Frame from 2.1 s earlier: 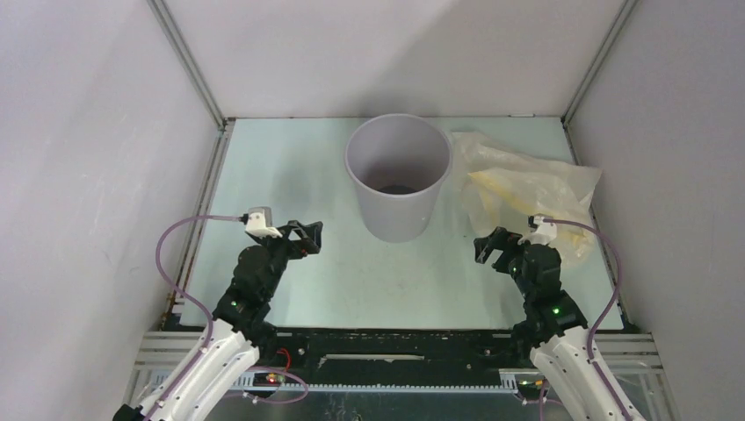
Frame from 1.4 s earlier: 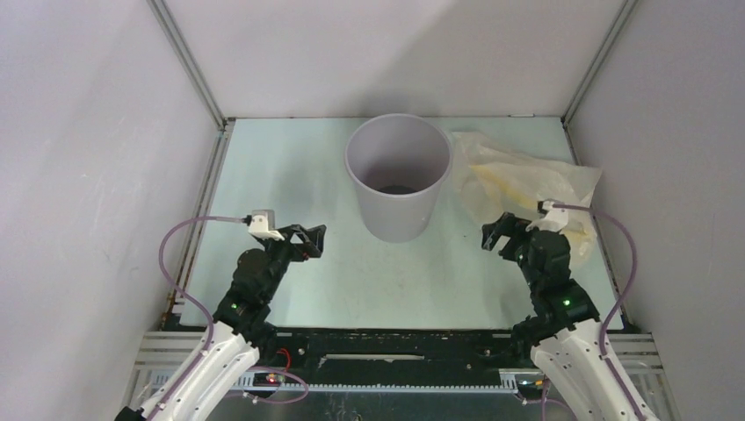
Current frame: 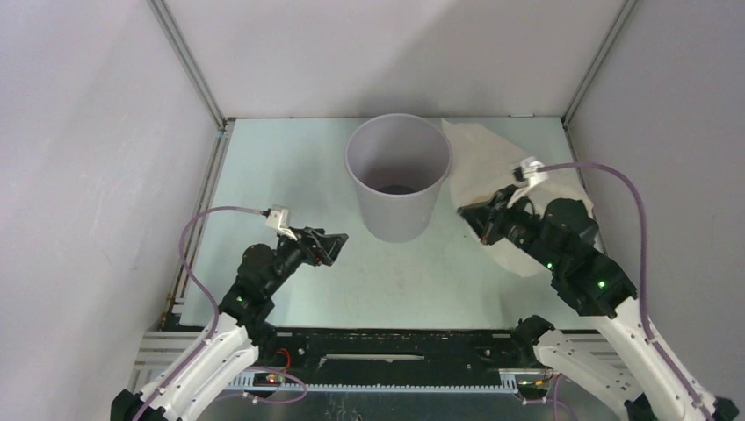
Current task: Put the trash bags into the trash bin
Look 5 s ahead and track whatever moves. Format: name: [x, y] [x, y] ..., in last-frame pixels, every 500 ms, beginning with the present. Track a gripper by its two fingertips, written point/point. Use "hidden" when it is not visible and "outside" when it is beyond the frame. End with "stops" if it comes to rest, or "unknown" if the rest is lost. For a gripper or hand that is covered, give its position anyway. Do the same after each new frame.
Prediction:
translucent trash bag with yellow rim: [516, 195] [487, 227] [477, 233] [476, 233] [469, 236] [445, 250] [408, 273] [405, 282] [407, 284] [409, 284] [416, 277]
robot's left gripper: [325, 229]/[346, 234] [357, 231]/[375, 244] [382, 237]/[409, 257] [432, 235]/[452, 265] [438, 226]/[438, 226] [377, 226]/[377, 226] [298, 226]/[298, 226] [291, 234]/[291, 234] [296, 245]/[296, 245] [298, 246]/[298, 246] [313, 241]/[313, 241]
robot's right gripper: [457, 208]/[457, 208] [401, 247]/[429, 225] [445, 234]/[479, 221] [498, 229]/[531, 231] [505, 229]/[539, 234] [497, 225]/[534, 234] [468, 232]/[500, 239] [461, 243]/[492, 251] [454, 244]/[482, 251] [453, 241]/[476, 248] [471, 228]/[471, 228]

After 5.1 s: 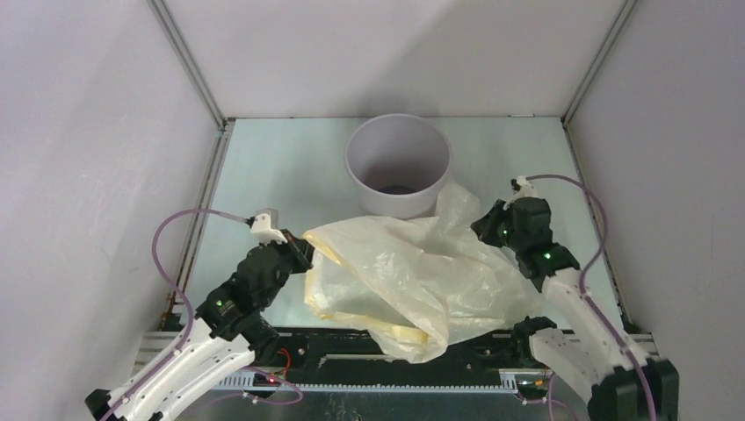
translucent trash bag with yellow rim: [417, 276] [404, 245] [360, 204] [340, 178] [344, 176] [348, 174] [349, 173] [348, 174] [347, 168] [349, 163] [352, 162]
robot's left gripper: [314, 240]/[314, 240] [291, 215]/[291, 215] [246, 181]/[246, 181] [198, 111]/[198, 111] [260, 89]/[260, 89] [303, 81]/[303, 81] [303, 79]/[303, 79] [298, 81]/[298, 81] [291, 81]/[291, 81] [309, 100]/[309, 100] [311, 107]/[311, 107]
robot's right gripper: [473, 225]/[473, 225] [487, 196]/[487, 196] [479, 151]/[479, 151] [431, 101]/[431, 101] [406, 161]/[406, 161] [416, 155]/[425, 152] [410, 151]/[431, 140] [399, 175]/[412, 167] [407, 168]/[407, 168] [402, 186]/[402, 186] [411, 157]/[424, 152]

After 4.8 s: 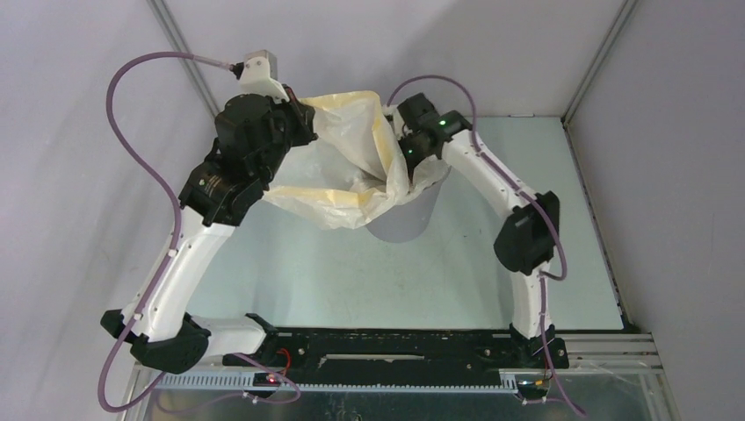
robot's right gripper: [404, 177]/[410, 175] [414, 151]/[439, 141] [424, 168]/[447, 160] [420, 174]/[420, 174] [416, 166]/[422, 164] [408, 132]/[424, 127] [404, 149]/[404, 149] [407, 148]/[414, 147] [377, 158]/[405, 143] [370, 167]/[395, 154] [447, 130]/[450, 129]

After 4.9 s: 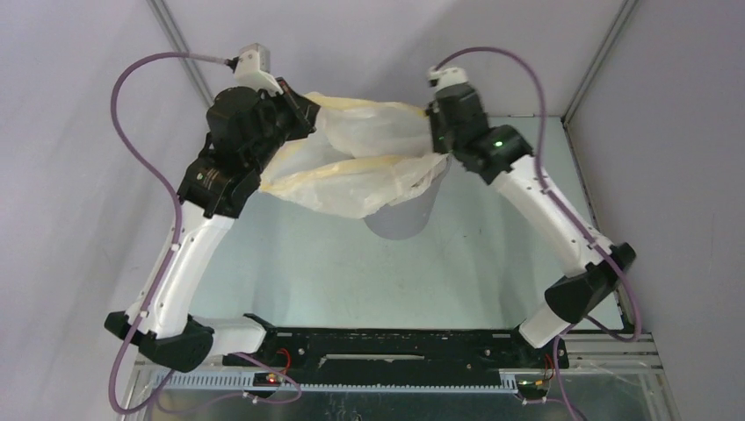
translucent trash bag with yellow rim: [354, 157] [376, 144] [382, 135] [386, 133] [387, 132] [400, 130] [391, 138] [388, 141] [383, 139] [379, 139] [377, 142]
robot's left gripper: [318, 101]/[318, 101] [364, 85]/[364, 85] [379, 53]/[379, 53] [385, 59]/[385, 59] [386, 64]/[386, 64] [379, 64]/[379, 64] [356, 89]/[356, 89] [346, 86]/[346, 86] [341, 84]/[341, 84] [335, 87]/[335, 87] [332, 100]/[332, 100]
robot's right gripper: [436, 135]/[440, 134] [449, 135]/[470, 133] [435, 140]/[467, 130] [373, 189]/[401, 155] [378, 177]/[379, 175] [417, 150]/[417, 150] [409, 167]/[409, 167] [402, 167]/[402, 167] [406, 158]/[409, 155] [404, 167]/[412, 158] [401, 140]/[418, 133]

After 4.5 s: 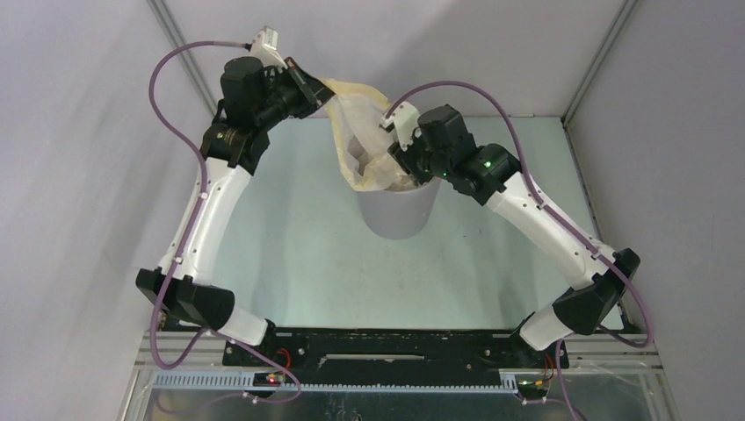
translucent trash bag with yellow rim: [378, 140] [377, 142] [375, 145] [374, 148] [372, 146] [371, 145] [370, 146] [368, 146] [375, 147] [387, 147] [394, 143]
robot's left gripper: [335, 87]/[335, 87] [331, 99]/[331, 99] [319, 103]/[319, 103] [317, 106]/[317, 106] [312, 104]/[312, 104] [310, 106]/[310, 106] [304, 111]/[304, 111] [302, 112]/[302, 112] [299, 111]/[299, 111] [323, 118]/[323, 118] [341, 114]/[341, 114]
robot's right gripper: [405, 166]/[413, 157] [401, 139]/[418, 132] [397, 129]/[417, 121] [395, 135]/[412, 126] [406, 127]/[406, 127] [423, 109]/[427, 108] [381, 128]/[395, 121] [380, 125]/[393, 116] [395, 118]/[395, 118] [443, 109]/[443, 109] [460, 108]/[460, 108]

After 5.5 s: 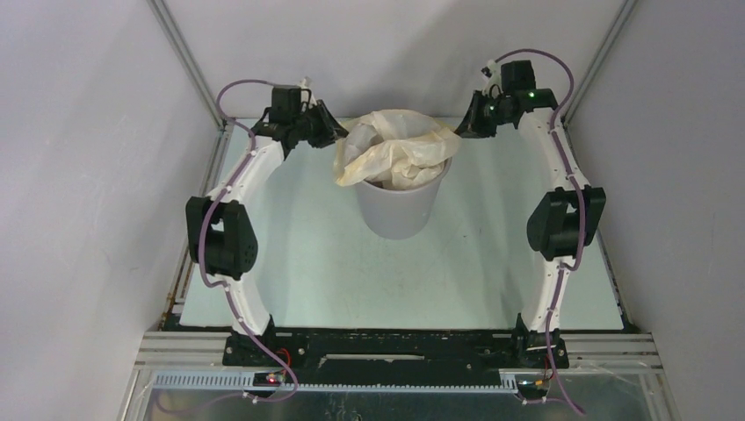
robot's left gripper: [343, 137]/[347, 134] [323, 134]/[342, 124] [325, 126]/[350, 125] [349, 152]/[367, 155] [364, 160]/[364, 160] [382, 192]/[382, 192] [396, 207]/[396, 207] [385, 193]/[392, 198] [362, 163]/[378, 168] [377, 148]/[398, 153] [398, 152]/[412, 155]
robot's right gripper: [456, 135]/[456, 135] [467, 116]/[478, 118] [426, 137]/[448, 132] [448, 134]/[472, 131] [448, 135]/[470, 133] [444, 133]/[465, 134] [427, 135]/[445, 132] [408, 122]/[429, 114] [409, 133]/[412, 131] [424, 128]/[424, 128] [432, 139]/[456, 127]

